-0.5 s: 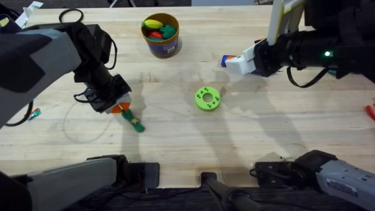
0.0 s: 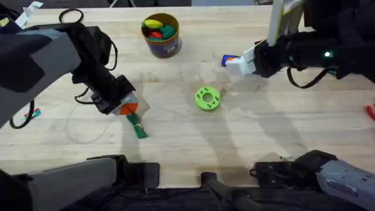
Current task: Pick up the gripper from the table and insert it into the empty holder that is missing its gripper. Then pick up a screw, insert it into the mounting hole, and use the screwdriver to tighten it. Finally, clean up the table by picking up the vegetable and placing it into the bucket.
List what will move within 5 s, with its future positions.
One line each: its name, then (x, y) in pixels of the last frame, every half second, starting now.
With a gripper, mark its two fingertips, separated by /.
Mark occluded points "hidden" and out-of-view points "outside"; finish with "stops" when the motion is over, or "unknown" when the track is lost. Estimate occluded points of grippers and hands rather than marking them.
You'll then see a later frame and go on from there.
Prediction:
green toy asparagus bundle: (136, 125) (136, 125) (136, 125) (136, 117) (138, 75) (143, 43) (154, 28) hidden hidden hidden hidden
robot's left gripper: (133, 111)/(133, 111) (124, 120)/(142, 106) (122, 118)/(146, 103) (133, 132)/(149, 122) (139, 99)/(139, 99) (145, 37)/(145, 37) (154, 24)/(154, 24) (149, 33)/(168, 15) (125, 30)/(158, 19) (116, 49)/(152, 47) (116, 49)/(152, 47)
robot's right gripper: (230, 61)/(256, 46) (230, 61)/(256, 46) (229, 63)/(254, 48) (229, 63)/(254, 48) (229, 63)/(254, 48) (229, 63)/(254, 47) (229, 63)/(254, 47) (229, 62)/(254, 47) (240, 51)/(270, 36) (247, 55)/(279, 42) (246, 52)/(277, 43)

